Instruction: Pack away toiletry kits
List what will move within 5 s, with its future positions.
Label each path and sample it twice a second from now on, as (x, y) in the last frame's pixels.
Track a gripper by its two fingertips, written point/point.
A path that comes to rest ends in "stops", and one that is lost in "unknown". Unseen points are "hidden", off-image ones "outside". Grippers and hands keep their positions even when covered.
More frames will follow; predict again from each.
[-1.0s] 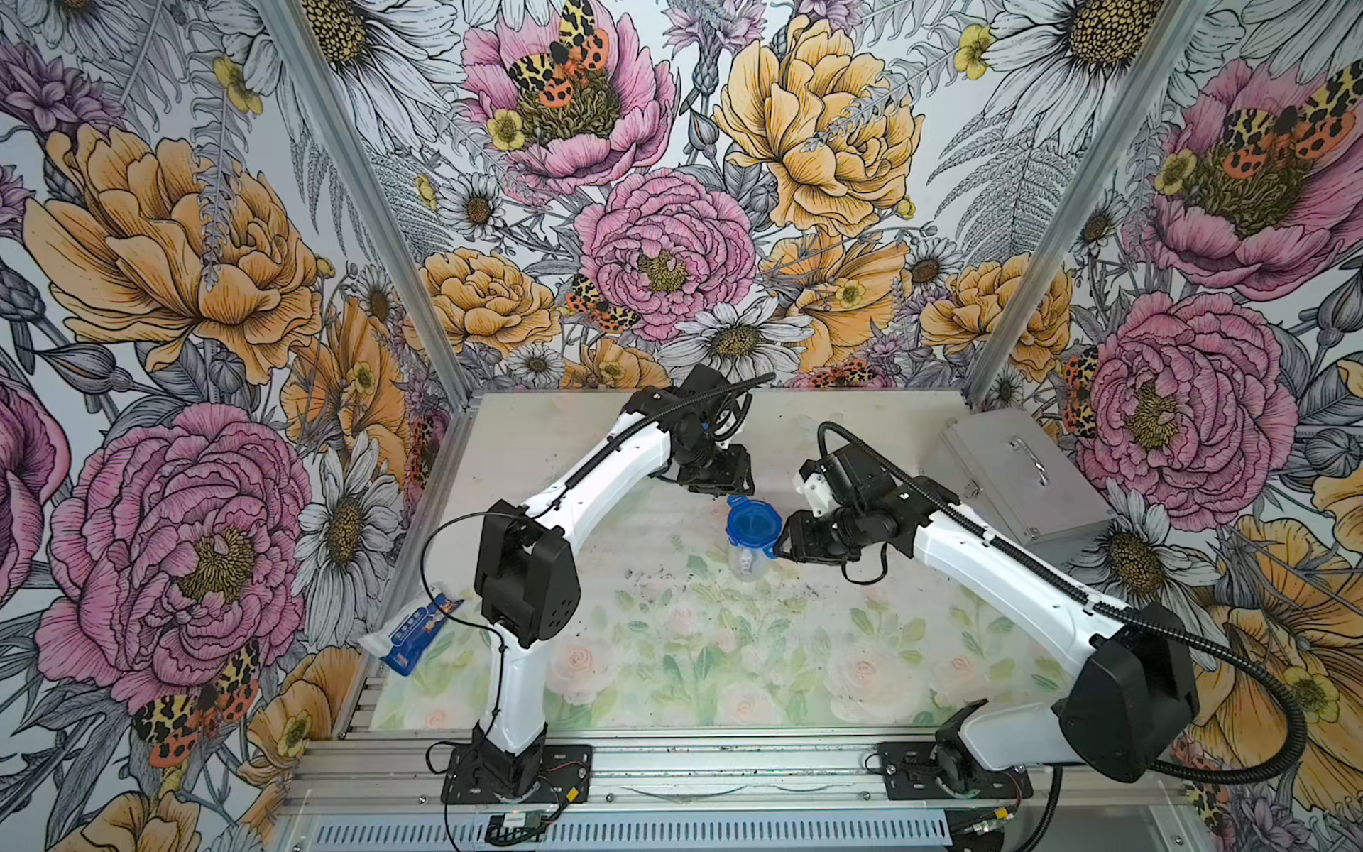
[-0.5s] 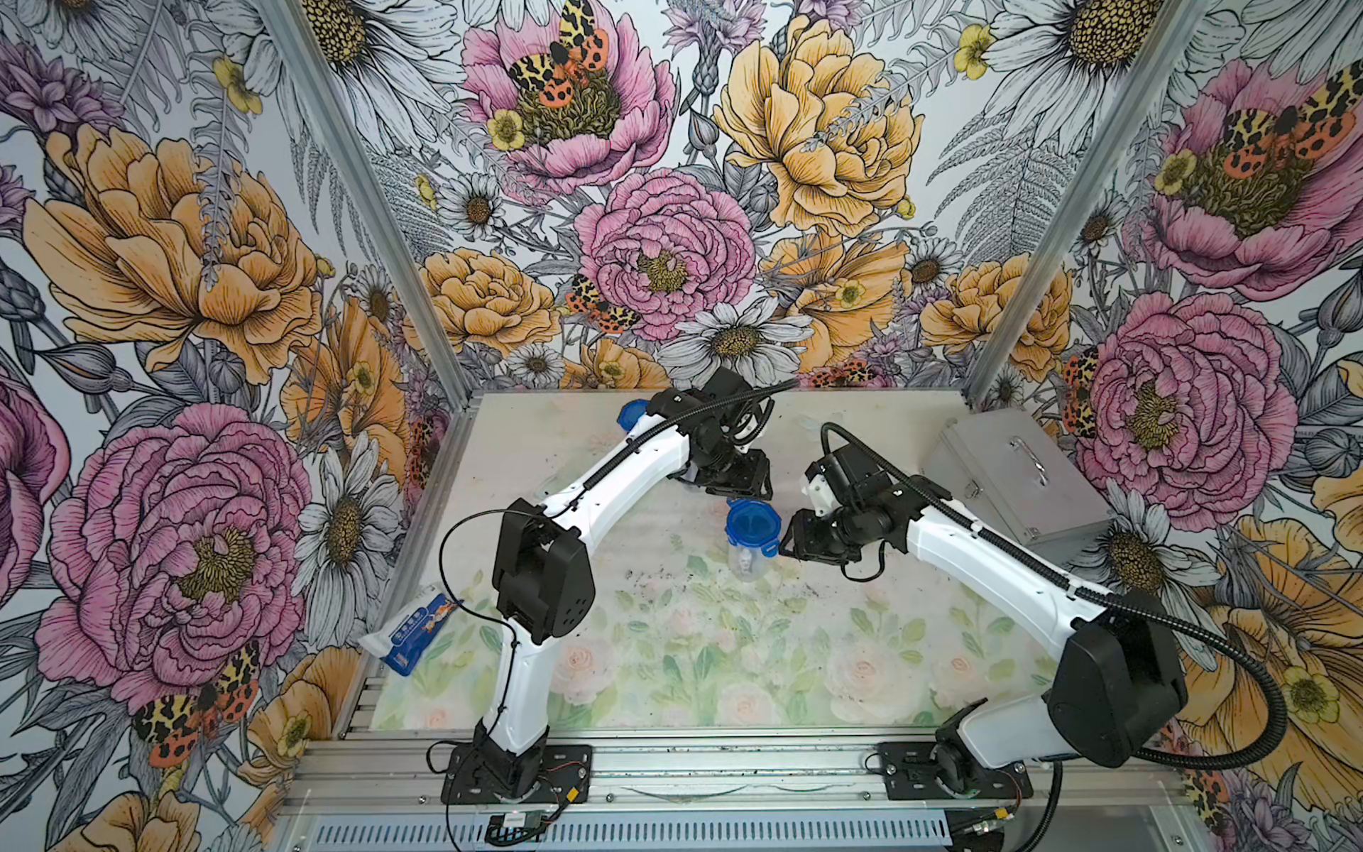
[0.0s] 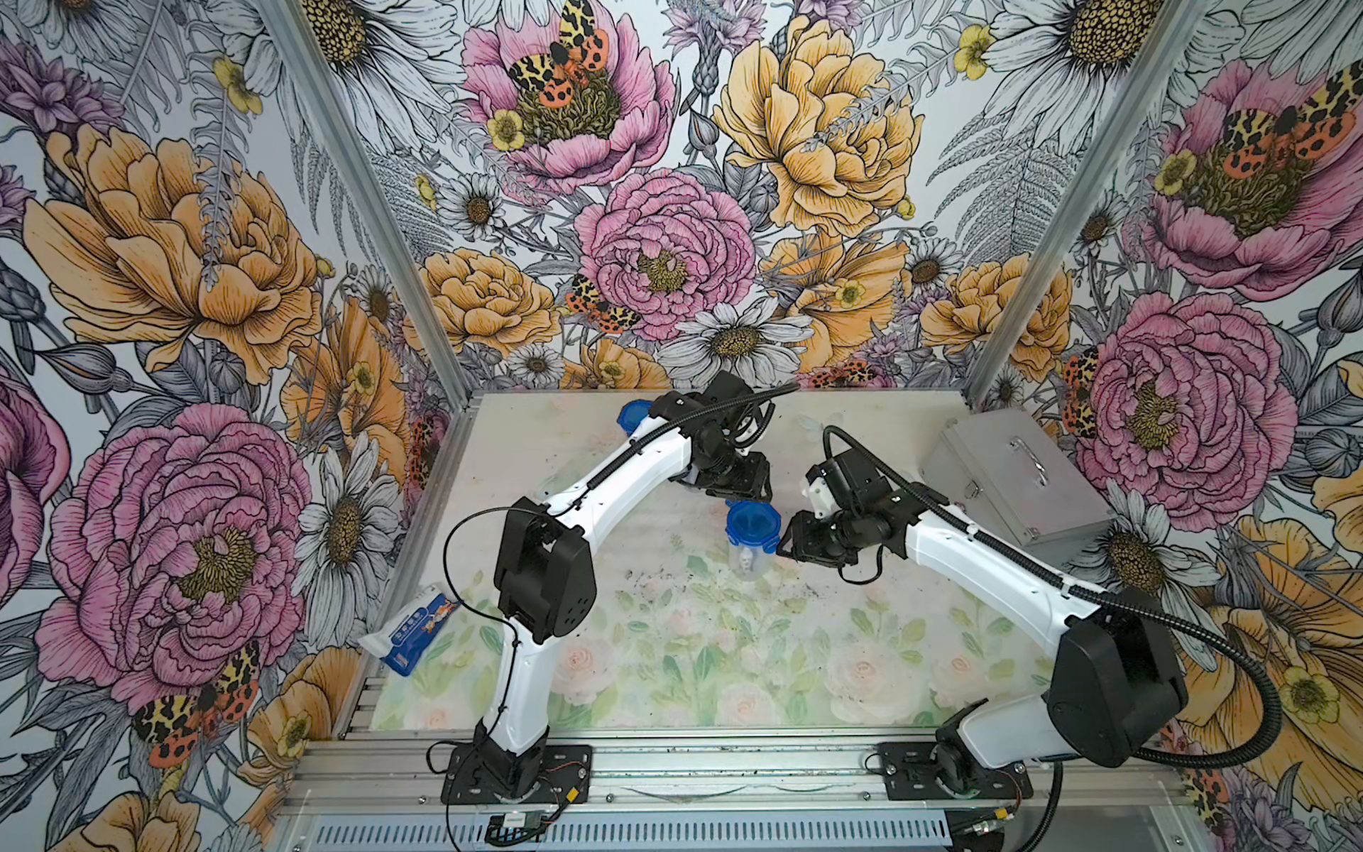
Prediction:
robot's left gripper: (746, 498)/(771, 500) (747, 502)/(772, 505) (739, 506)/(765, 508) (736, 512)/(766, 515) (732, 514)/(764, 515) (731, 519)/(765, 518) (712, 521)/(757, 517) (673, 500)/(726, 498) (541, 540)/(584, 509) (500, 521)/(552, 501) (513, 505)/(565, 498)
robot's right gripper: (778, 550)/(797, 554) (778, 550)/(797, 555) (779, 548)/(797, 553) (777, 549)/(796, 554) (778, 550)/(796, 555) (778, 549)/(796, 555) (779, 548)/(798, 554) (795, 537)/(843, 548) (878, 512)/(939, 523) (884, 512)/(939, 519) (893, 498)/(946, 505)

